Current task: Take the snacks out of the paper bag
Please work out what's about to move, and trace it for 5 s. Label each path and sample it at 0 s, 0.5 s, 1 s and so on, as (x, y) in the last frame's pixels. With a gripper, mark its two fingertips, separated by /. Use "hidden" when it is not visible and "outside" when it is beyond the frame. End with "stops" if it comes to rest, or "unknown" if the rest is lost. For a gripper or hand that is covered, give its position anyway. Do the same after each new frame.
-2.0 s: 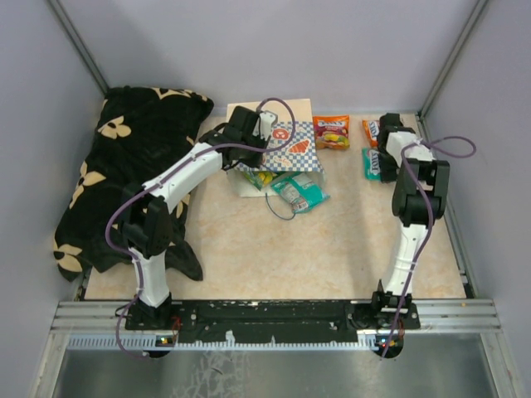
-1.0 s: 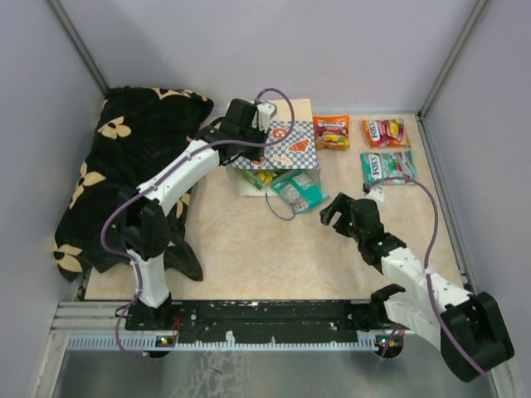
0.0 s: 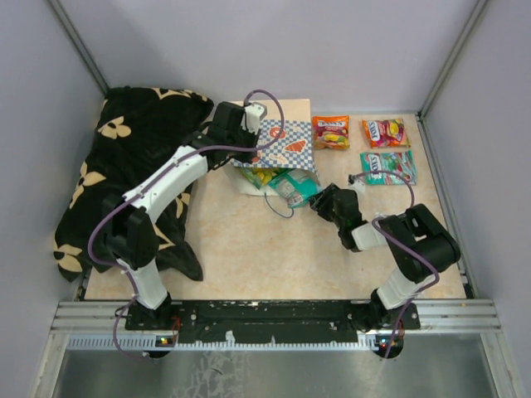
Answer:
teal candy packet: (295, 187) (290, 187) (299, 191) (311, 196) hidden (334, 185) (314, 199) (315, 198) (317, 190) (324, 180) (327, 177)
robot's left gripper: (255, 154)/(255, 154) (254, 154)/(254, 154) (250, 152)/(250, 152) (245, 150)/(245, 150) (241, 151)/(241, 151) (241, 151)/(241, 151) (241, 152)/(241, 152) (241, 156)/(241, 156) (241, 159)/(241, 159) (241, 159)/(241, 159) (242, 154)/(242, 154)
robot's right gripper: (310, 197)/(318, 202) (304, 193)/(306, 194) (299, 192)/(300, 193) (345, 178)/(345, 178) (346, 157)/(346, 157) (326, 195)/(326, 195) (310, 180)/(344, 170) (308, 205)/(326, 212) (311, 203)/(330, 210) (317, 192)/(339, 191) (320, 189)/(346, 189)

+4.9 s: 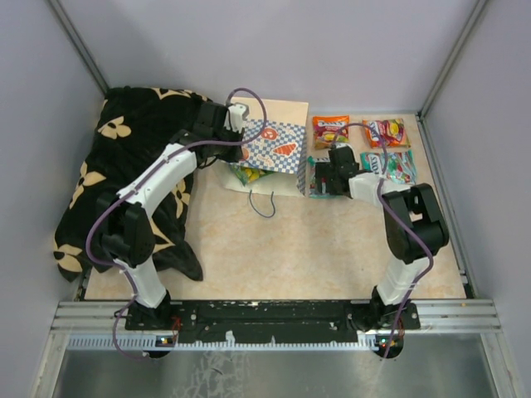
checkered paper bag: (265, 147) (265, 147) (265, 147) (264, 146) (265, 140) (265, 138) stops
robot's left gripper: (241, 156)/(241, 156) (249, 142)/(249, 142) (269, 131)/(269, 131) (269, 135)/(269, 135) (265, 139)/(265, 139) (262, 143)/(262, 143) (263, 140)/(263, 140) (261, 139)/(261, 139) (260, 138)/(260, 138) stops
robot's right gripper: (320, 189)/(345, 190) (312, 171)/(339, 175) (257, 193)/(272, 204) (249, 178)/(255, 193) (247, 166)/(251, 178) (247, 168)/(253, 182) (244, 158)/(248, 169) (242, 155)/(246, 171) (246, 161)/(249, 178) (246, 161)/(249, 171) (246, 168)/(246, 168)

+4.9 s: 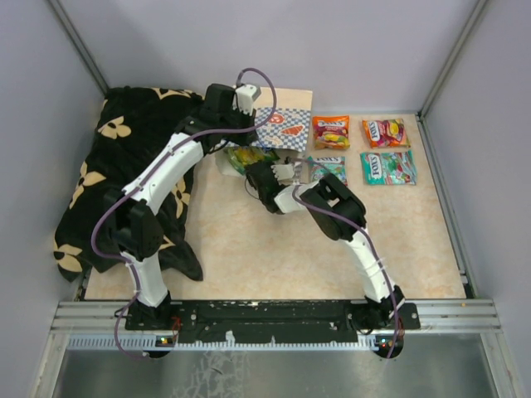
checkered paper bag: (264, 134) (260, 144) (255, 153) (254, 155) (250, 154) stops
green and yellow candy packet: (251, 158) (256, 185) (277, 226) (322, 232) (320, 239) (316, 241) (310, 240) stops
purple snack packet: hidden (266, 152) (255, 161) (253, 162) (251, 162) hidden hidden hidden hidden hidden hidden
robot's left gripper: (257, 138)/(257, 138) (249, 134)/(249, 134) (247, 146)/(247, 146) (242, 148)/(242, 148) (237, 145)/(237, 145) (235, 156)/(235, 156) stops
robot's right gripper: (247, 166)/(247, 167) (245, 191)/(245, 191) (276, 233)/(276, 233) (320, 248)/(325, 250) (311, 211)/(342, 217) (308, 235)/(337, 238) (304, 230)/(333, 224) (303, 215)/(316, 223) (310, 224)/(324, 231) (313, 214)/(342, 217) (295, 225)/(320, 236)

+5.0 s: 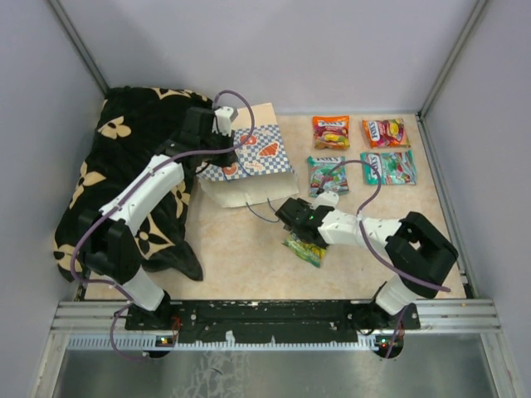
checkered paper bag: (248, 157) (248, 157) (248, 157) (246, 155) (244, 155) (240, 153) (237, 144) (235, 133) (236, 129) (240, 146) (239, 146)
green and yellow candy packet: (311, 240) (328, 234) (335, 232) stops
green and yellow candy packet: hidden hidden hidden (234, 164) hidden hidden hidden hidden hidden hidden (223, 157)
robot's left gripper: (236, 159)/(236, 159) (236, 159)/(236, 159) (237, 159)/(237, 159) (236, 144)/(236, 144) (234, 148)/(234, 148) (230, 147)/(230, 147) (220, 148)/(220, 148) (227, 154)/(227, 154) (231, 156)/(231, 156) (230, 156)/(230, 156) (226, 153)/(226, 153)
robot's right gripper: (296, 225)/(320, 237) (310, 227)/(336, 230) (310, 228)/(339, 224) (257, 207)/(273, 215) (232, 177)/(225, 193) (222, 175)/(216, 193) (207, 159)/(202, 177) (202, 145)/(200, 162) (211, 136)/(207, 152) (234, 146)/(233, 169) (225, 149)/(226, 168)

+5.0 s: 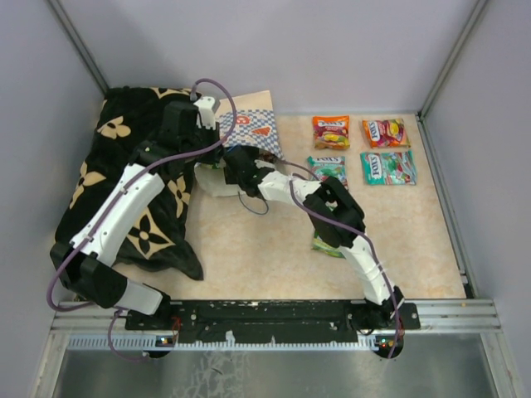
checkered paper bag: (239, 146) (238, 148) (237, 150) (236, 149) (236, 151) (236, 151) (237, 151) (237, 153) (235, 156) stops
green and yellow candy packet: (223, 157) (222, 159) (220, 161) (218, 162) (219, 163) hidden hidden hidden (224, 192) (242, 226) (322, 233)
robot's left gripper: (226, 153)/(226, 153) (224, 153)/(224, 153) (223, 157)/(223, 157) (223, 157)/(223, 157) (223, 157)/(223, 157) (223, 157)/(223, 157) (223, 158)/(223, 158) (223, 158)/(223, 158) (209, 155)/(209, 155) (205, 154)/(205, 154) (205, 148)/(205, 148)
robot's right gripper: (225, 149)/(225, 168) (207, 149)/(207, 166) (226, 166)/(227, 185) (215, 154)/(215, 173) (218, 168)/(219, 186) (208, 161)/(209, 175) (209, 169)/(209, 172) (218, 178)/(218, 178) (229, 199)/(229, 199) (239, 226)/(239, 226) (323, 228)/(324, 228)

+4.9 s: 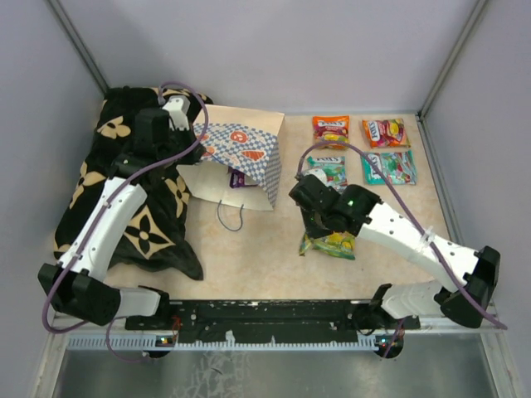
green and yellow candy packet: (318, 238) (352, 202) hidden (390, 215) (391, 223) (391, 222) (391, 222) (392, 222) (396, 218) (401, 215) (403, 213)
robot's left gripper: (204, 149)/(204, 149) (213, 151)/(213, 151) (219, 151)/(219, 151) (222, 151)/(222, 151) (220, 150)/(220, 150) (219, 152)/(219, 152) (219, 152)/(219, 152) (220, 154)/(220, 154) stops
robot's right gripper: (312, 231)/(312, 231) (357, 191)/(357, 190) (403, 192)/(404, 191) (391, 216)/(393, 216) (348, 191)/(379, 194) (380, 197)/(406, 212) (384, 201)/(406, 221) (388, 210)/(392, 237) (393, 209)/(406, 234) (387, 204)/(413, 218) (416, 179)/(420, 208)

